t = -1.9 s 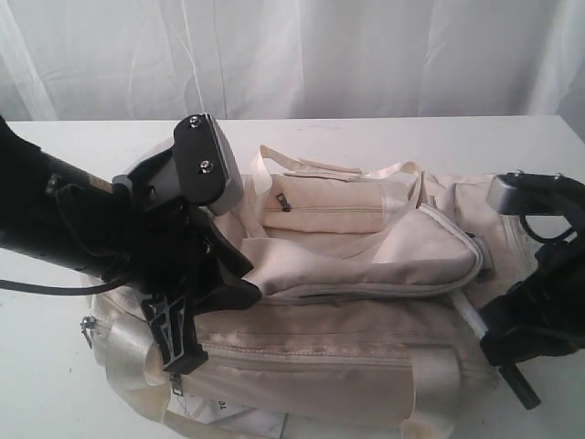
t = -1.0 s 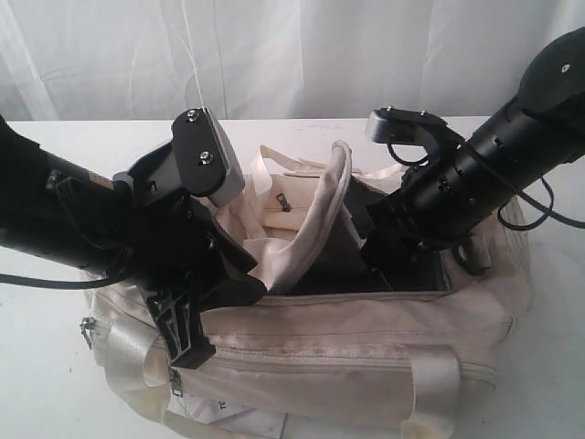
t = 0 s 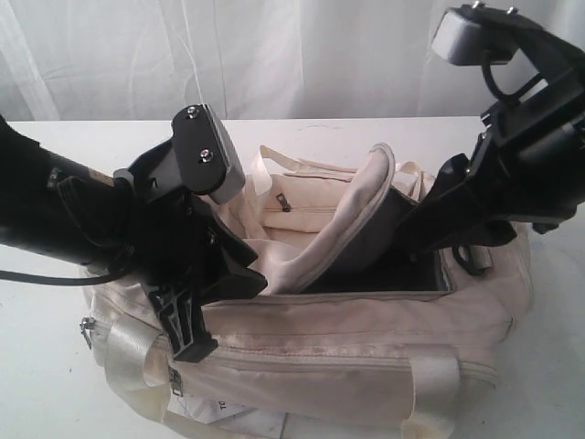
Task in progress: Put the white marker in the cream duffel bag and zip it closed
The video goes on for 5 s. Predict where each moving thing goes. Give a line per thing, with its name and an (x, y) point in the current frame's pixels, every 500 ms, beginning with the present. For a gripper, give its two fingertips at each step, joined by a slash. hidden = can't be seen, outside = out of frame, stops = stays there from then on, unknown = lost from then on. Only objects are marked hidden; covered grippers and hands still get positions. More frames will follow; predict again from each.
robot's left gripper: (202, 163)/(222, 188) (106, 8)/(147, 43) (56, 11)/(103, 43) (82, 51)/(130, 84) (86, 75)/(129, 110) (71, 63)/(114, 78) (82, 75)/(128, 98) (95, 96)/(138, 124) (124, 111)/(132, 116) (110, 81)/(120, 86) (117, 81)/(126, 85)
robot's right gripper: (399, 239)/(429, 223) (394, 226)/(424, 210) (333, 226)/(360, 208) (319, 227)/(346, 209) (319, 227)/(346, 208) (318, 220)/(346, 202) (316, 208)/(345, 191) (315, 207)/(343, 189) (307, 222)/(334, 203) (292, 212)/(316, 192) (234, 200)/(255, 186)

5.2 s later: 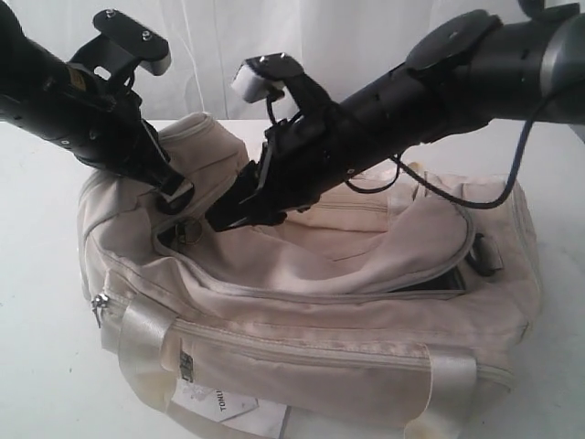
cream duffel bag: (308, 283) (308, 279) (308, 278) (308, 278) (308, 278) (310, 279) (314, 282) (312, 289) (306, 298) stops
robot's left gripper: (117, 77)/(127, 82) (111, 57)/(121, 61) (109, 50)/(119, 54) (109, 47)/(120, 51) (106, 43)/(116, 47) (106, 43)/(116, 47) (119, 69)/(129, 73) (82, 12)/(120, 30) outside (110, 49)/(154, 64) (125, 75)/(166, 95)
robot's right gripper: (210, 222)/(229, 205) (193, 228)/(211, 210) (189, 221)/(206, 204) (179, 220)/(194, 204) (193, 218)/(194, 217) (198, 220)/(199, 219) (189, 211)/(190, 210) (200, 222)/(201, 221) (194, 248)/(195, 246) (197, 267)/(198, 266) (198, 267)/(198, 266)

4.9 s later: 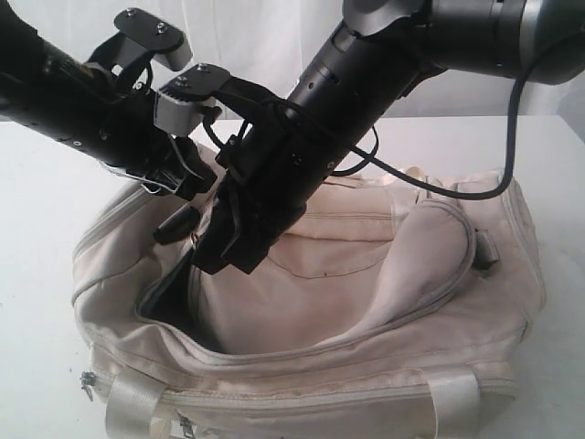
robot's left gripper: (129, 78)/(169, 95) (102, 75)/(142, 100) (102, 89)/(143, 112) (135, 100)/(151, 107) (141, 100)/(151, 104) (141, 102)/(151, 106) (128, 100)/(138, 103) (110, 73)/(125, 79) (81, 49)/(109, 58) (87, 47)/(127, 60) (130, 59)/(172, 79)
robot's right gripper: (198, 267)/(198, 266) (202, 268)/(203, 266) (202, 268)/(203, 266) (202, 266)/(202, 264) (178, 290)/(179, 289) (163, 303)/(164, 301) (192, 318)/(193, 316) (199, 367)/(200, 365) (241, 275)/(242, 274) (247, 179)/(257, 175) (233, 176)/(264, 164)

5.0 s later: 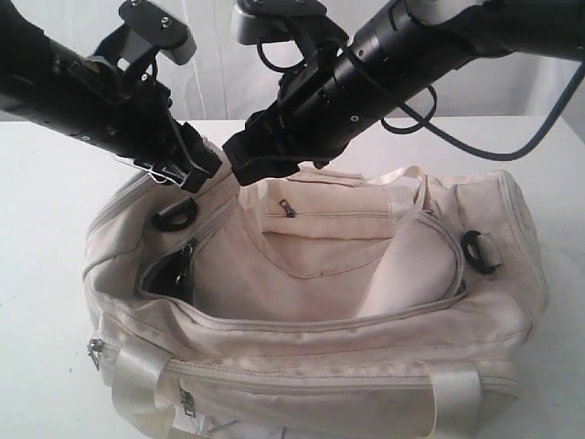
cream duffel bag: (311, 294) (311, 294) (311, 294) (311, 294) (311, 294) (311, 294) (311, 294) (311, 295) (311, 296) (312, 298) (315, 309)
robot's left gripper: (130, 59)/(172, 79) (146, 82)/(184, 104) (115, 43)/(156, 72) (93, 50)/(135, 81) (79, 54)/(123, 85) (77, 55)/(121, 84) (76, 59)/(121, 88) stops
robot's right gripper: (233, 176)/(264, 164) (273, 146)/(310, 135) (285, 142)/(322, 132) (263, 172)/(297, 163) (325, 287)/(352, 260) (425, 249)/(461, 226) (426, 251)/(460, 245) (401, 288)/(431, 285) (388, 290)/(411, 290) (371, 177)/(375, 177) (397, 131)/(400, 132)

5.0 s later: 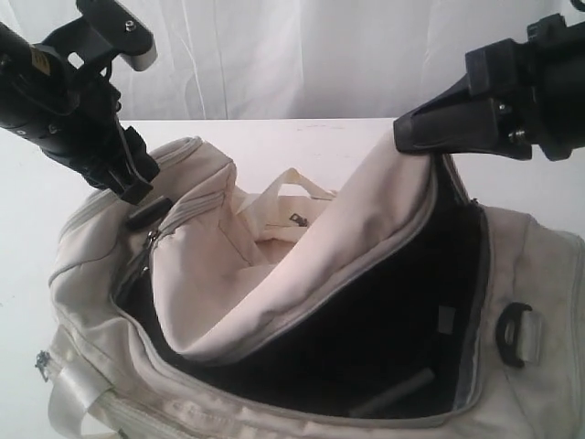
white marker with black cap: (387, 397) (384, 407) (384, 407) (372, 390) (353, 362) (333, 333) (316, 324) hidden hidden hidden hidden
cream duffel bag: (315, 309) (315, 311) (315, 311) (299, 305) (272, 294) (245, 284) (223, 277) (215, 281) (212, 282) stops
robot's left gripper: (77, 63)/(119, 89) (77, 63)/(119, 89) (70, 46)/(123, 74) (81, 73)/(139, 105) (115, 107)/(125, 111) (37, 80)/(48, 81) (3, 73)/(14, 74) stops
robot's right gripper: (397, 131)/(400, 132) (398, 97)/(401, 99) (397, 131)/(399, 131) (393, 131)/(394, 132) (390, 126)/(391, 127) (360, 82)/(362, 82) (318, 84)/(319, 85) (300, 176)/(301, 177) (296, 214)/(316, 220) (291, 219)/(311, 232) (290, 233)/(308, 251)

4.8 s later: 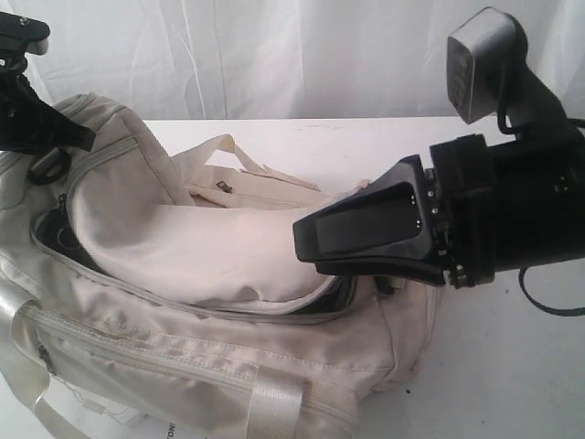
white marker with black cap: hidden hidden hidden hidden hidden hidden (287, 349) (275, 368) hidden hidden hidden
cream duffel bag: (210, 283) (210, 283) (210, 283) (210, 283) (210, 283) (210, 283) (210, 291) (212, 297) (208, 299) (204, 301) (199, 302)
robot's left gripper: (1, 73)/(13, 74) (2, 73)/(13, 74) (2, 74)/(14, 75) (3, 74)/(15, 75) (3, 74)/(15, 75) (4, 74)/(15, 75) (5, 73)/(17, 74) (5, 72)/(17, 73) (3, 72)/(20, 73) outside/(27, 72) outside/(27, 73)
robot's right gripper: (293, 238)/(312, 252) (253, 277)/(275, 294) (231, 328)/(259, 347) (255, 320)/(292, 342) (273, 292)/(310, 315) (235, 281)/(268, 307) (159, 246)/(162, 248) (141, 193)/(145, 195) (174, 291)/(178, 292) (238, 375)/(286, 360) (381, 372)/(427, 336)

